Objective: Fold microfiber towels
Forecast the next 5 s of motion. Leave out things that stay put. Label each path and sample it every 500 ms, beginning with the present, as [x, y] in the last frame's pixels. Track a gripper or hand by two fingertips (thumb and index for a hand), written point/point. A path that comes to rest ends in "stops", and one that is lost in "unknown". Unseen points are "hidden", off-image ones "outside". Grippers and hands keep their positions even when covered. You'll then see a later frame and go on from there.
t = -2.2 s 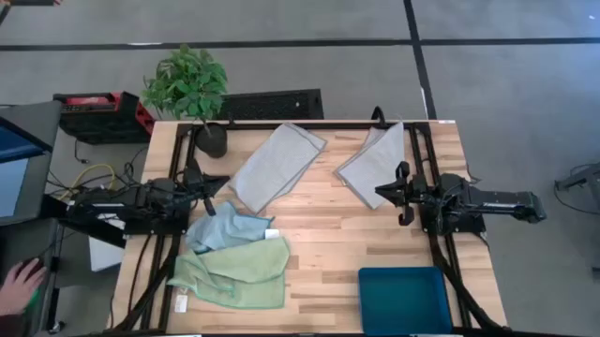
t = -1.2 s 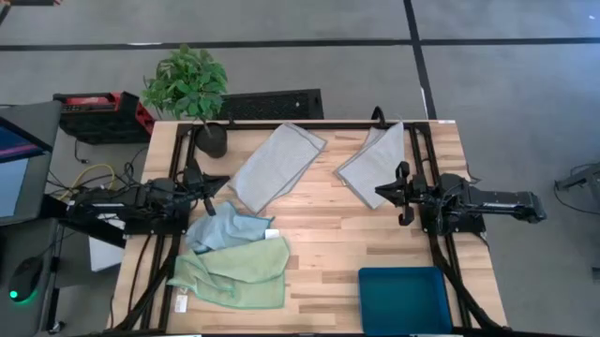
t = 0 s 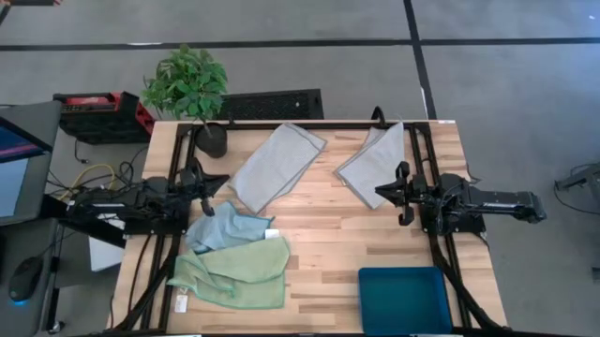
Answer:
robot's left gripper: [230, 176]/[230, 176] [228, 172]/[228, 172] [223, 163]/[223, 163] [223, 159]/[223, 159] [231, 164]/[231, 164] stops
robot's right gripper: [375, 192]/[375, 188] [375, 192]/[375, 188] [377, 188]/[377, 184] [381, 164]/[381, 163] [358, 154]/[359, 153] [336, 151]/[340, 146] [317, 148]/[323, 144] [310, 149]/[316, 146] stops

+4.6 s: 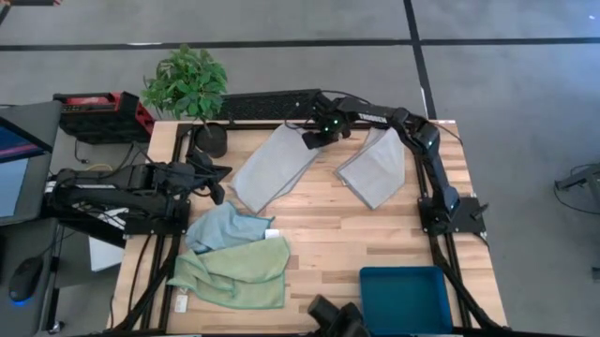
robot's left gripper: [232, 168]/[232, 168] [232, 168]/[232, 168] [233, 169]/[233, 169] [233, 169]/[233, 169] [233, 169]/[233, 169] [234, 170]/[234, 170] [234, 170]/[234, 170] [234, 170]/[234, 170] [235, 169]/[235, 169] [238, 169]/[238, 169] [251, 189]/[251, 189]
robot's right gripper: [315, 148]/[321, 146] [313, 151]/[319, 150] [315, 152]/[319, 150] [317, 150]/[317, 150] [315, 149]/[318, 148] [315, 150]/[322, 146] [316, 152]/[319, 150] [316, 152]/[318, 150] [323, 156]/[323, 156] [332, 162]/[332, 162] [330, 157]/[330, 157]

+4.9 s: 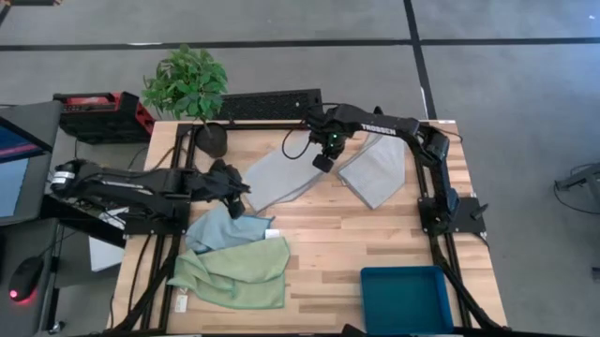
light gray microfiber towel: [281, 169] [281, 169] [281, 169] [281, 169] [281, 169] [281, 170] [283, 171] [285, 173] [290, 175] stops
robot's left gripper: [250, 187]/[250, 187] [252, 197]/[253, 201] [259, 204]/[260, 209] [260, 207]/[261, 213] [253, 208]/[253, 208] [253, 210]/[253, 210] [253, 199]/[253, 199] [253, 194]/[253, 194] [261, 185]/[261, 185] [268, 174]/[268, 174] [269, 173]/[269, 173]
robot's right gripper: [330, 158]/[330, 158] [329, 157]/[329, 157] [328, 156]/[328, 156] [327, 156]/[327, 156] [327, 156]/[327, 156] [326, 155]/[326, 155] [326, 154]/[326, 153] [318, 163]/[319, 157] [295, 178]/[293, 170] [286, 178]/[284, 170] [279, 176]/[278, 168]

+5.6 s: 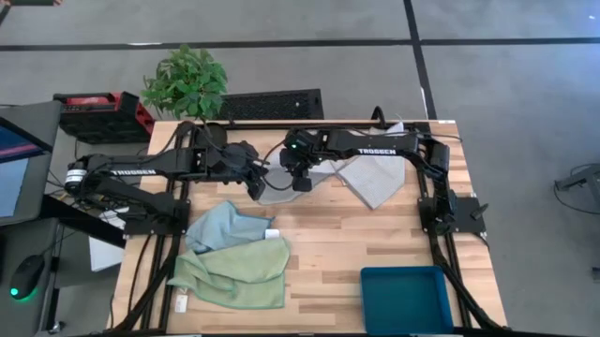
light gray microfiber towel: [295, 176] [295, 176] [294, 177] [293, 176] [293, 175] [293, 167] [296, 157] [300, 147] [305, 154] [309, 177] [305, 187]
robot's left gripper: [268, 170]/[268, 170] [264, 165]/[264, 165] [260, 160]/[260, 160] [260, 160]/[260, 160] [259, 159]/[259, 159] [252, 140]/[252, 140] [254, 100]/[254, 100] [256, 101]/[256, 101] [258, 153]/[258, 153] [268, 196]/[268, 196] [268, 227]/[268, 227]
robot's right gripper: [287, 172]/[287, 165] [297, 166]/[297, 159] [308, 165]/[308, 159] [315, 165]/[315, 159] [318, 162]/[318, 162] [331, 132]/[331, 132] [345, 95]/[345, 95] [351, 98]/[351, 98] [349, 149]/[349, 149] [348, 178]/[348, 178] [353, 202]/[353, 202]

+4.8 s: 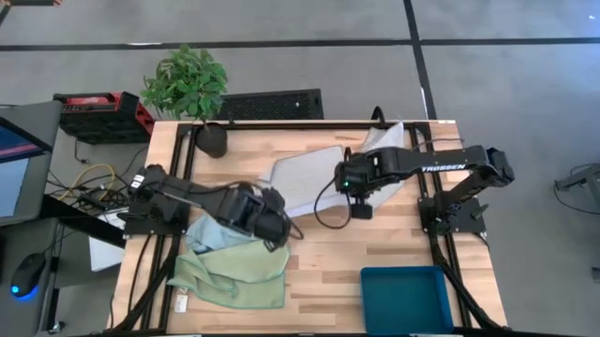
passerby's hand: outside outside outside outside outside outside [421, 35]/[416, 44] [464, 70]/[455, 80] [537, 176]/[526, 184] [594, 270]/[584, 278] outside
robot's left gripper: [268, 216]/[268, 216] [270, 244]/[270, 244] [265, 238]/[265, 238] [263, 222]/[263, 222] [257, 202]/[257, 202] [258, 195]/[258, 195] [257, 188]/[257, 188] [256, 181]/[259, 184] [262, 209]/[264, 212] [275, 222]/[276, 226] [278, 223]/[278, 227]
robot's right gripper: [351, 192]/[351, 192] [349, 213]/[349, 213] [343, 205]/[343, 205] [341, 187]/[341, 186] [336, 171]/[336, 171] [334, 165]/[334, 165] [331, 164]/[331, 162] [330, 164]/[331, 158] [339, 172]/[340, 165] [336, 182]/[336, 174] [333, 187]/[332, 179]

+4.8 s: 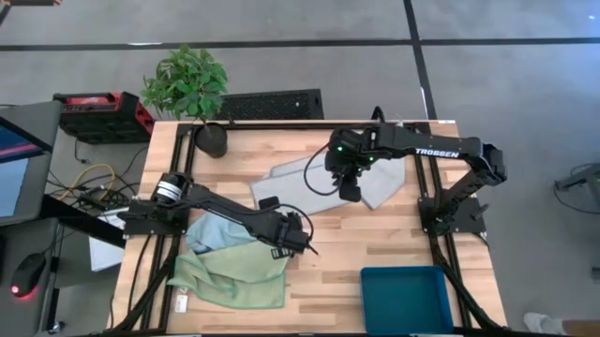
light gray microfiber towel: [304, 188] [304, 188] [306, 187] [308, 186] [312, 185] [321, 183] stops
robot's left gripper: [278, 222]/[279, 226] [276, 221]/[276, 225] [270, 222]/[271, 225] [275, 219]/[275, 219] [293, 205]/[293, 205] [318, 183]/[318, 183] [332, 177]/[332, 177] [336, 175]/[336, 176] [333, 172]/[335, 178] [311, 175]/[313, 181] [299, 175]/[301, 181]
robot's right gripper: [333, 186]/[333, 178] [332, 186]/[331, 178] [332, 186]/[331, 178] [335, 185]/[334, 177] [350, 175]/[349, 167] [355, 174]/[355, 165] [355, 174]/[354, 165] [355, 173]/[354, 165] [355, 174]/[355, 165] [342, 185]/[341, 177] [331, 197]/[330, 189]

